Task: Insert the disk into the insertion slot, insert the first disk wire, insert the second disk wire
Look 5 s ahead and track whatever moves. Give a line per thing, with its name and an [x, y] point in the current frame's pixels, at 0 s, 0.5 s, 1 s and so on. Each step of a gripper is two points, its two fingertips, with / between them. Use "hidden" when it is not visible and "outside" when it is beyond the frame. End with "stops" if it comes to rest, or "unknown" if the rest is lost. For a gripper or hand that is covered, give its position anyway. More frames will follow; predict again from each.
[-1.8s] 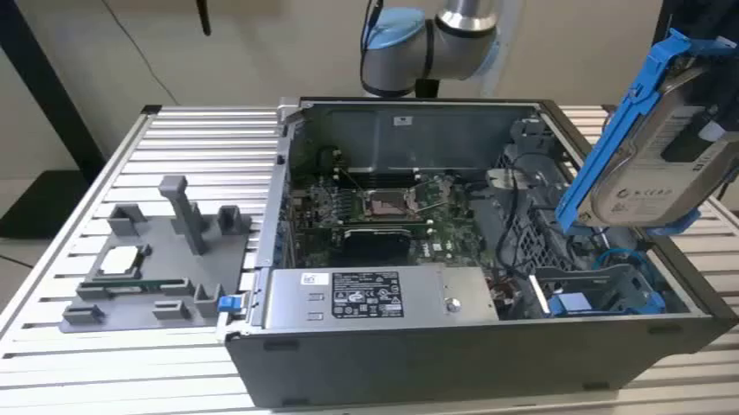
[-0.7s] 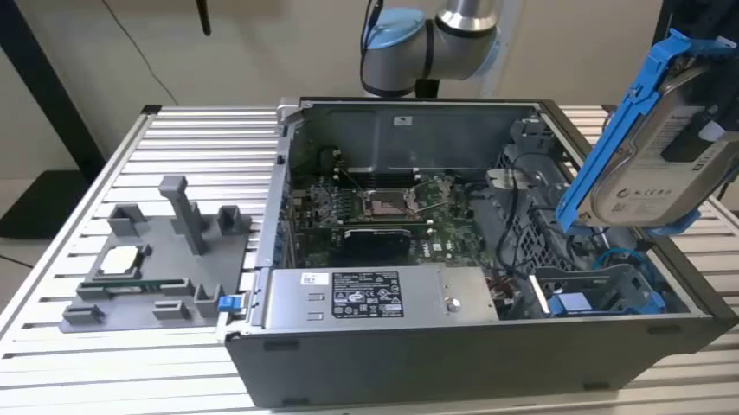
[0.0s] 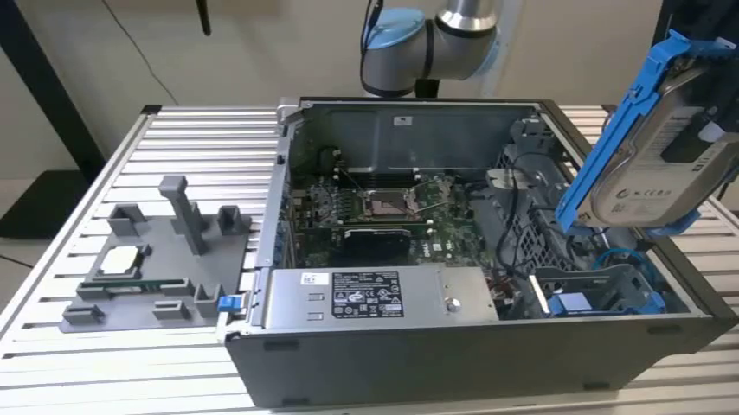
hard disk in blue caddy: [657, 142] [656, 146] [653, 152] [648, 161] [644, 169] [639, 178] [635, 186] [630, 195] [625, 204] [621, 211] [616, 219]
gripper: [664, 149]/[664, 149] [664, 152]/[664, 152] [662, 157]/[662, 157] [659, 163]/[659, 163] [657, 172]/[657, 172] [652, 180]/[652, 180] [649, 190]/[649, 190] [645, 197]/[645, 197] [641, 204]/[641, 204] [637, 211]/[637, 211] [633, 218]/[633, 218]

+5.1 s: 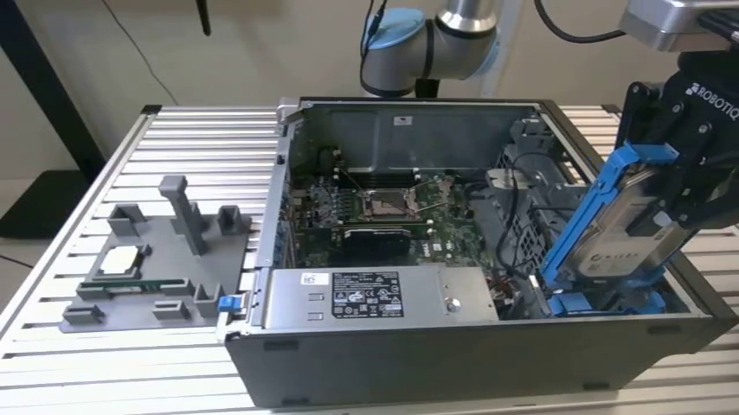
hard disk in blue caddy: [615, 220] [614, 223] [611, 227] [608, 232] [607, 233] [606, 234] [607, 236] [602, 247] [594, 264] [586, 281] [577, 298]
gripper: [633, 220]/[633, 220] [630, 223]/[630, 223] [628, 226]/[628, 226] [625, 229]/[625, 229] [623, 232]/[623, 232] [621, 233]/[621, 233] [624, 233]/[624, 233] [626, 233]/[626, 233] [621, 239]/[621, 239] [614, 244]/[614, 244] [606, 249]/[606, 249]

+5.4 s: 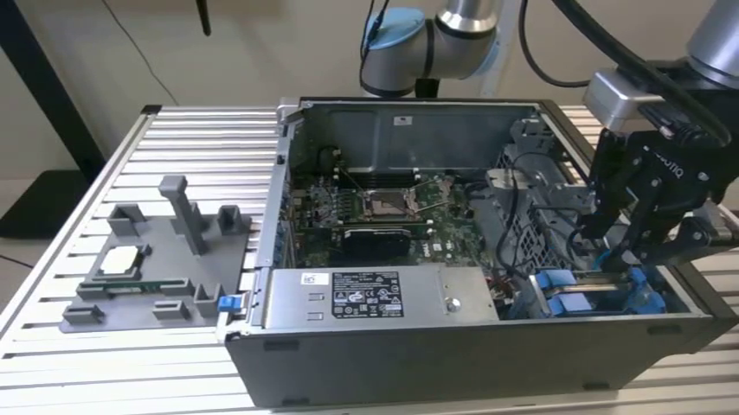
gripper: [589, 209]/[637, 278] [591, 206]/[640, 275] [597, 195]/[649, 264] [596, 188]/[648, 257] [588, 183]/[638, 250] [583, 175]/[629, 241] [584, 177]/[631, 242] [581, 179]/[628, 244] [578, 180]/[627, 245] stops

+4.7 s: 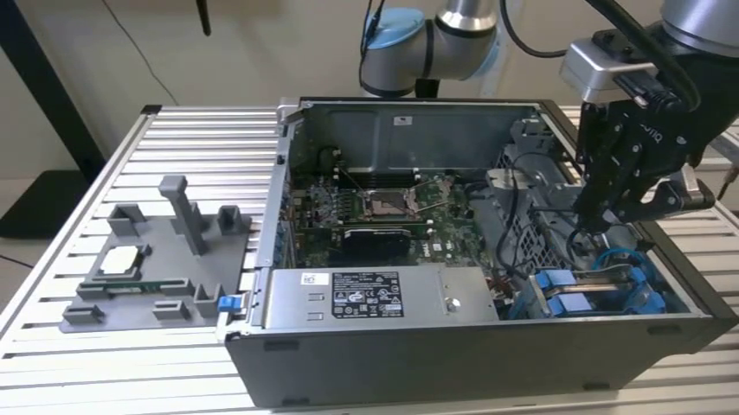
gripper: [575, 178]/[623, 243] [574, 178]/[624, 243] [571, 179]/[625, 243] [570, 178]/[627, 242] [572, 178]/[629, 241] [578, 191]/[616, 233] [591, 217]/[591, 217] [591, 217]/[591, 217] [591, 218]/[591, 218] [594, 220]/[594, 220] [596, 223]/[596, 223]

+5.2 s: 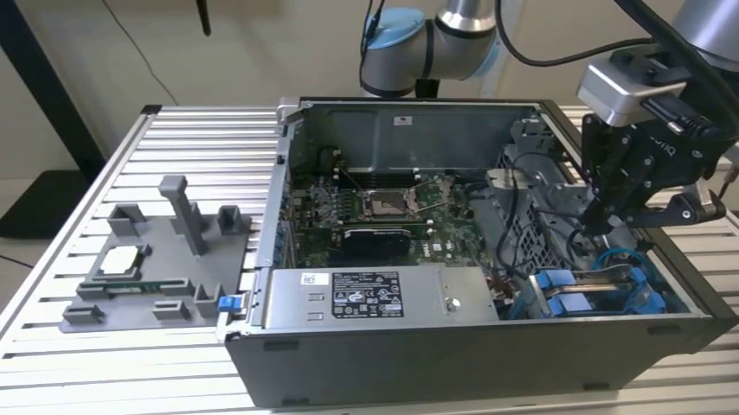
gripper: [596, 224]/[596, 224] [597, 225]/[597, 225] [598, 227]/[598, 227] [598, 229]/[598, 229] [601, 233]/[601, 233] [604, 237]/[604, 237] [605, 241]/[605, 241] [605, 245]/[605, 245] [604, 248]/[604, 248] [604, 251]/[604, 251] [608, 253]/[608, 253]

